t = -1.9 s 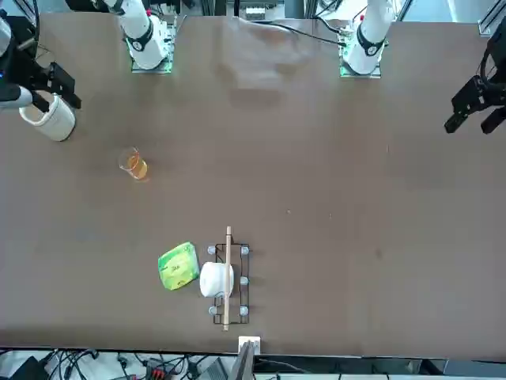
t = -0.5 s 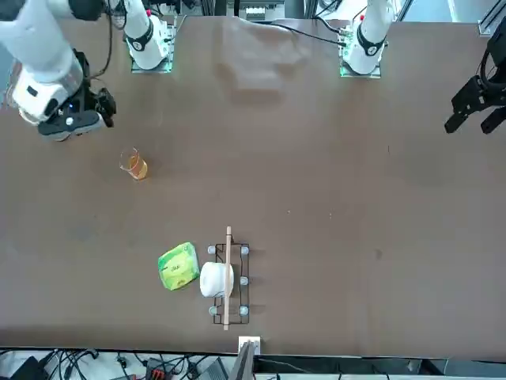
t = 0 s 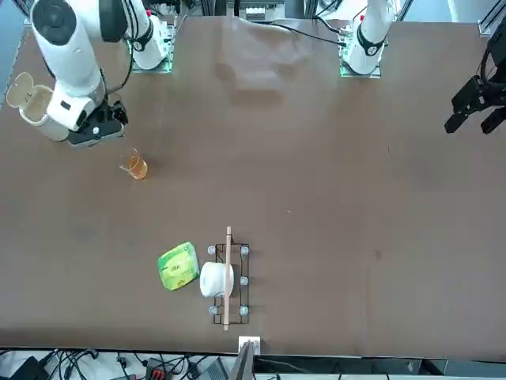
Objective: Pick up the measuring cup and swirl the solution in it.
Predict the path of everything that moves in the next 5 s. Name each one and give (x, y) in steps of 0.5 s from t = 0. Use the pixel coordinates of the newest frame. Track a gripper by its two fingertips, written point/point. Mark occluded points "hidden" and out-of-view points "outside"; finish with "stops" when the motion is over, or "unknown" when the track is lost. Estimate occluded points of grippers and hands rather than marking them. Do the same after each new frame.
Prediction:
left gripper: (104, 132)/(126, 126) (115, 139)/(133, 133) (128, 145)/(145, 139) (132, 149)/(150, 144) (137, 153)/(155, 149) (135, 153)/(153, 149) (133, 154)/(151, 150) stops

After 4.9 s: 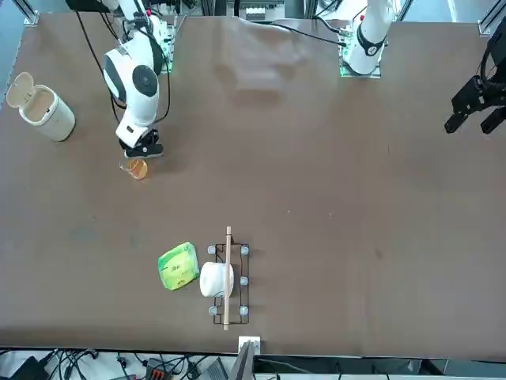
left gripper: (134, 157)/(150, 154) (134, 157)/(150, 154) (134, 157)/(150, 154) (133, 157)/(149, 154) (130, 157)/(146, 154) (126, 158)/(142, 153) (123, 158)/(138, 151) (120, 159)/(135, 151) (123, 160)/(138, 152) (125, 160)/(140, 152) (122, 158)/(136, 150)

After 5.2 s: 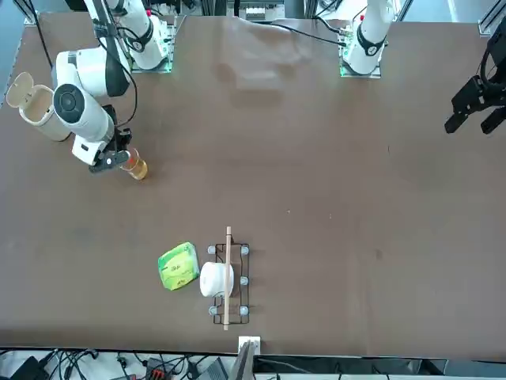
left gripper: (119, 157)/(132, 149) (115, 159)/(128, 151) (119, 161)/(133, 153) (126, 162)/(139, 154) (126, 159)/(139, 151) (119, 158)/(133, 150) (115, 161)/(130, 154) (118, 165)/(132, 158) (125, 165)/(138, 158) (127, 163)/(141, 154) (125, 161)/(139, 152)

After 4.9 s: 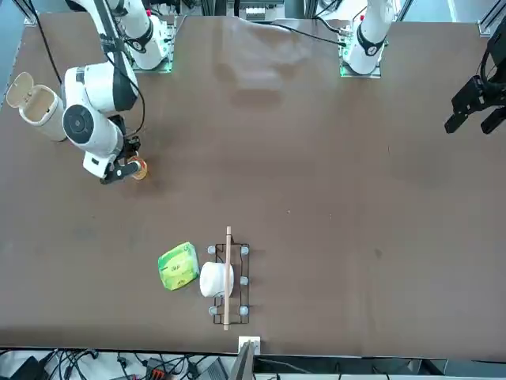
left gripper: (127, 161)/(141, 153) (119, 161)/(133, 151) (113, 163)/(127, 154) (119, 167)/(133, 157) (124, 168)/(138, 158) (126, 167)/(141, 156) (123, 163)/(142, 154) (119, 160)/(141, 153) (106, 152)/(131, 147) (85, 132)/(114, 129) (71, 116)/(102, 115)

